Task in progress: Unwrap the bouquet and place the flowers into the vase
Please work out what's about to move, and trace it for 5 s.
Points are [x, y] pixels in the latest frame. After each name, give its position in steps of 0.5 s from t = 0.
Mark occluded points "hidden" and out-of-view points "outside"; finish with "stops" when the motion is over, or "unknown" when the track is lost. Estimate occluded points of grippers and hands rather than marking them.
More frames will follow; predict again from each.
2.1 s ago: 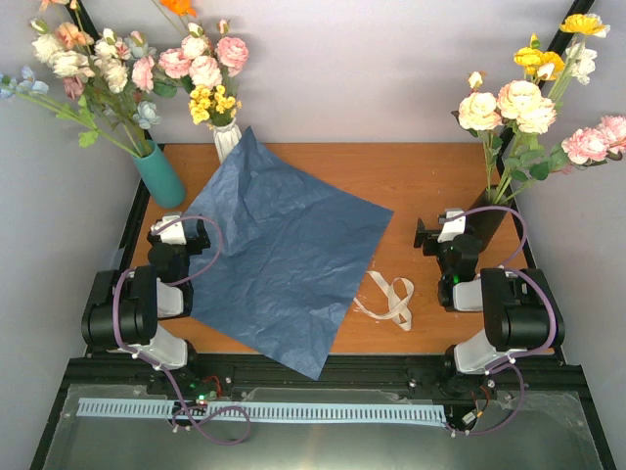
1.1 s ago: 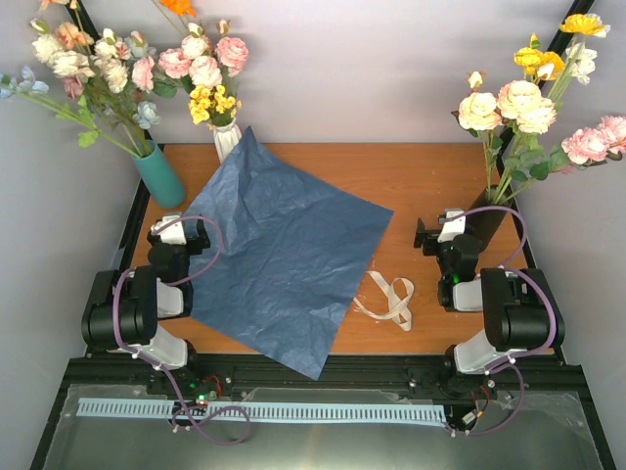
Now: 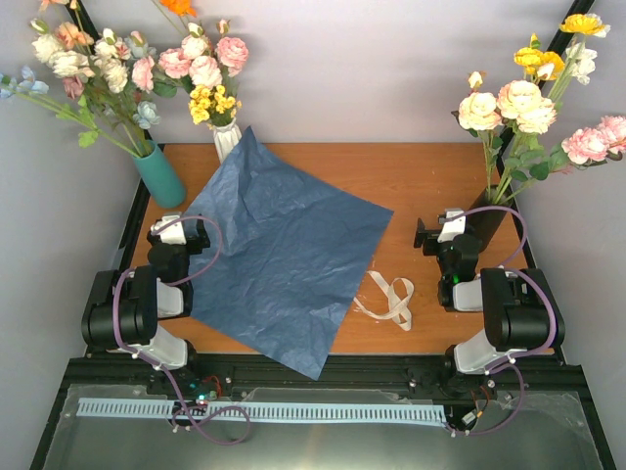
blue wrapping paper: [270, 255] [272, 255] [274, 255] [276, 255] [278, 255] [280, 255] [281, 256] [283, 256] [285, 256] stops
peach rose stem: [517, 140] [520, 143] [522, 146] [524, 149] [527, 151] [529, 154] [531, 157] [534, 160] [536, 163] [538, 166] [541, 168]
black vase with flowers: [523, 147] [525, 150] [527, 153] [529, 156] [530, 160] [532, 163] [534, 166] [536, 169] [538, 172] [539, 176] [541, 179]
teal vase with flowers: [110, 103] [108, 107] [106, 111] [104, 115] [103, 119] [101, 123] [99, 128] [98, 132] [96, 136] [94, 140] [93, 144]

